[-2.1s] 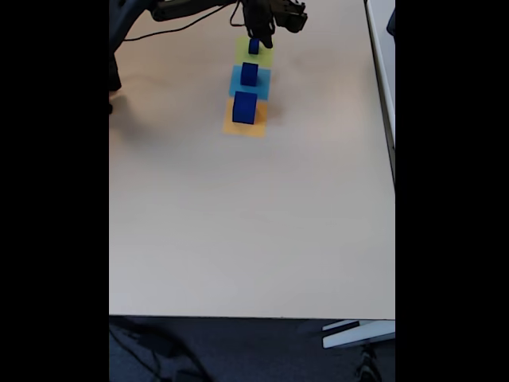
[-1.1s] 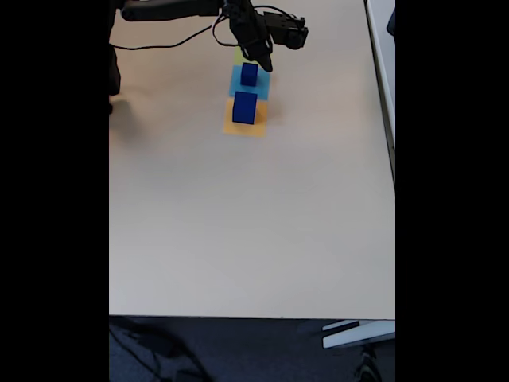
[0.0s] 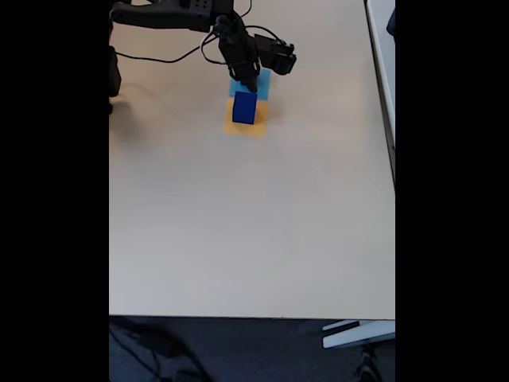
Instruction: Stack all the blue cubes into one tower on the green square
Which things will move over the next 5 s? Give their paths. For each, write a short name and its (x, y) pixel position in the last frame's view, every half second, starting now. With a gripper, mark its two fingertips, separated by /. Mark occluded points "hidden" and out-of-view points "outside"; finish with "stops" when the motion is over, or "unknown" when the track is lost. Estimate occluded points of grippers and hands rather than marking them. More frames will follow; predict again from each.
tiny blue cube: (254, 89) (249, 94) (247, 95) (247, 95) (247, 95) (247, 97) stops
gripper: (256, 86)/(256, 88) (250, 91)/(251, 92) (249, 93)/(250, 95) (250, 93)/(250, 95) (250, 93)/(250, 95) (249, 94)/(249, 96) (248, 94)/(248, 96) (249, 95)/(249, 99) (251, 91)/(252, 103) (269, 55)/(270, 78) (258, 29)/(253, 54)

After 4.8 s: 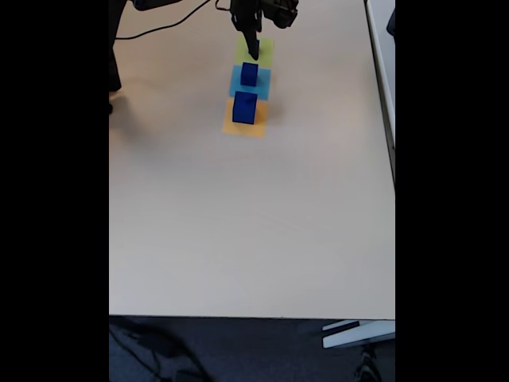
small blue cube: (254, 47) (254, 47) (254, 47) (254, 47) (254, 47) (254, 47) (255, 46) (258, 45) (258, 48) (256, 53) (255, 58)
gripper: (261, 34)/(259, 59) (251, 29)/(245, 53) (257, 29)/(252, 53) (258, 32)/(255, 55) (260, 37)/(257, 59) (259, 41)/(257, 60) (257, 44)/(257, 51) (259, 46)/(259, 51) (269, 43)/(270, 48) (262, 51)/(262, 57) (259, 56)/(258, 61)

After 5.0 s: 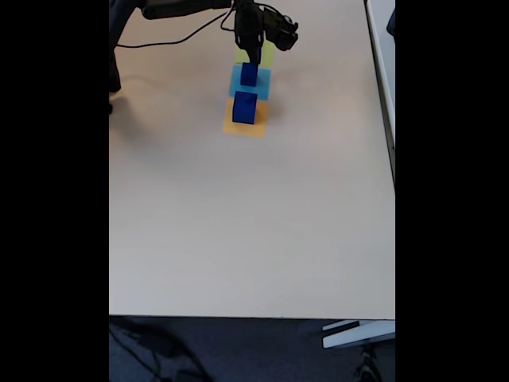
gripper: (259, 56)/(258, 61) (256, 58)/(255, 64) (252, 62)/(251, 67) (253, 63)/(252, 69) stops

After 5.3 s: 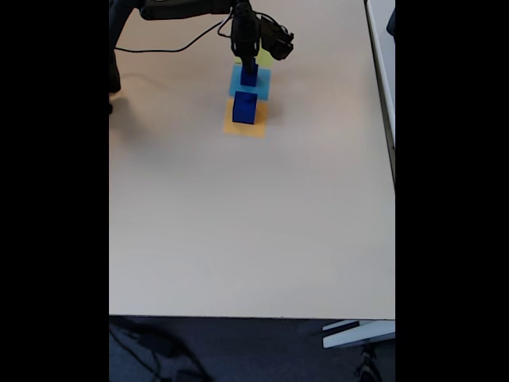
gripper: (253, 63)/(252, 73) (253, 63)/(251, 77) (259, 58)/(257, 75) (275, 47)/(276, 67) (272, 68)/(274, 88) (263, 77)/(264, 94) (257, 84)/(258, 101) (253, 88)/(254, 104) (251, 91)/(252, 103) (250, 93)/(250, 103) (250, 92)/(251, 97)

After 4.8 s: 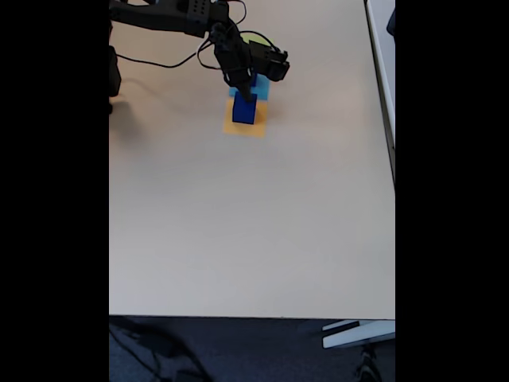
tiny blue cube: (248, 99) (248, 98) (248, 98) (247, 97) (248, 92) (255, 78) (254, 69) (252, 60) stops
gripper: (250, 92)/(251, 99) (250, 92)/(251, 97) (250, 92)/(250, 98) (249, 93)/(249, 98) (248, 92)/(248, 94) (258, 69)/(258, 71) (257, 56)/(257, 58) (256, 53)/(256, 55) (254, 55)/(254, 57) stops

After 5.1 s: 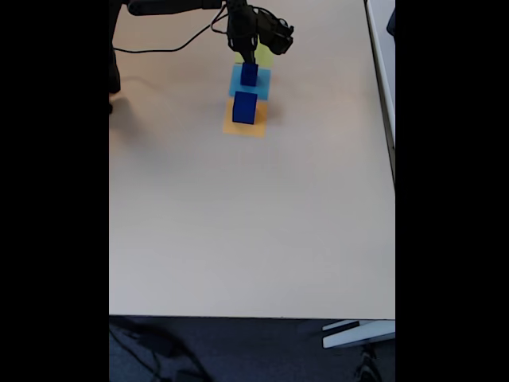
gripper: (253, 59)/(253, 61) (253, 59)/(253, 61) (253, 59)/(253, 63) (265, 42)/(265, 47) (275, 46)/(275, 64) (263, 70)/(261, 100) (254, 83)/(251, 113) (247, 94)/(244, 123) (247, 98)/(245, 123) (247, 100)/(246, 121) (247, 100)/(246, 115)

